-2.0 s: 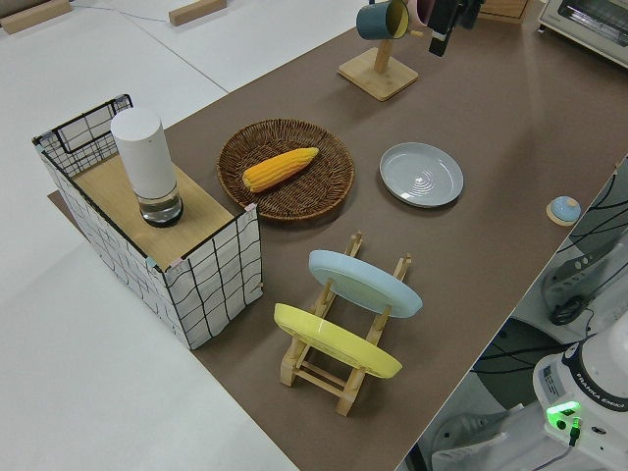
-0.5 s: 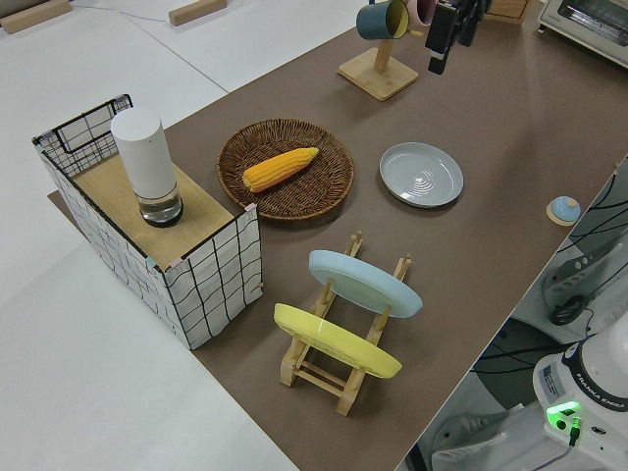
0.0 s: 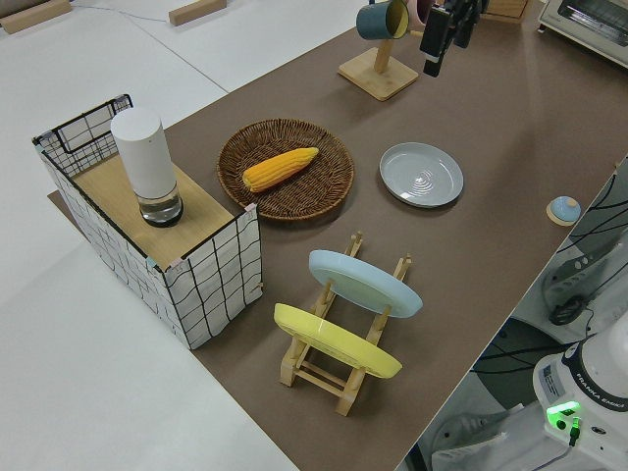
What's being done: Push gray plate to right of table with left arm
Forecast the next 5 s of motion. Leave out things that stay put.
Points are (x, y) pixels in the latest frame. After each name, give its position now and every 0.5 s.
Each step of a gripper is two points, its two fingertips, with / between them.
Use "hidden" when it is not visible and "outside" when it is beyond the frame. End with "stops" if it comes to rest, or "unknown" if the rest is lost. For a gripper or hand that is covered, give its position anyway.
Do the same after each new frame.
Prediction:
black robot gripper: (431, 75)/(461, 46) (420, 99)/(450, 71) (410, 123)/(439, 95) (400, 148)/(429, 119) (401, 173)/(428, 144) (402, 198)/(427, 169) (403, 212)/(426, 187) (406, 211)/(422, 192) (409, 210)/(419, 197) (411, 207)/(417, 199) (413, 202)/(418, 196)

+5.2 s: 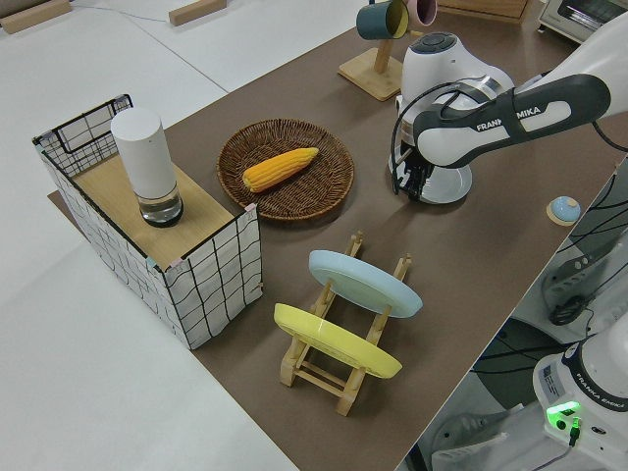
gray plate: (431, 172) (442, 165) (453, 158) (464, 150) (474, 143) (484, 135) (493, 127) (500, 119) (504, 116) (510, 111) (516, 107)
black robot gripper: (414, 200)/(418, 195) (426, 192)/(429, 187) (437, 184)/(441, 179) (448, 176)/(452, 171) (460, 168)/(464, 163) (471, 160)/(475, 155) (480, 152)/(484, 147) (488, 144)/(492, 139) (492, 140)/(496, 135) (499, 134)/(502, 130) (506, 130)/(509, 125)

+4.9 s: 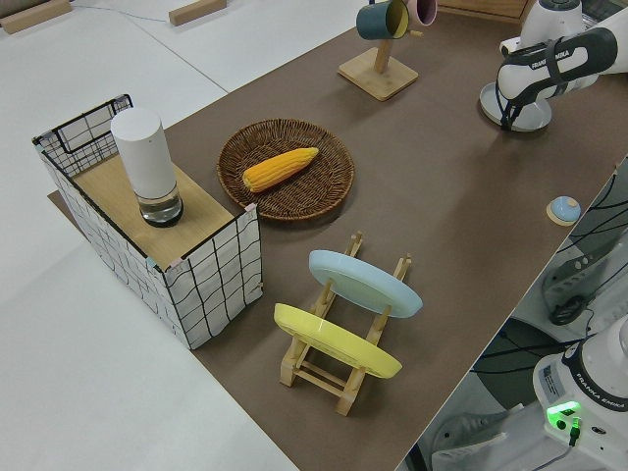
black robot gripper: (505, 130)/(508, 126) (508, 130)/(513, 123) (505, 130)/(519, 114) (500, 124)/(519, 104) (494, 114)/(515, 92) (473, 110)/(496, 86) (442, 110)/(468, 85) (411, 110)/(440, 83) (413, 84)/(444, 56) (419, 68)/(450, 40) (421, 64)/(453, 36)

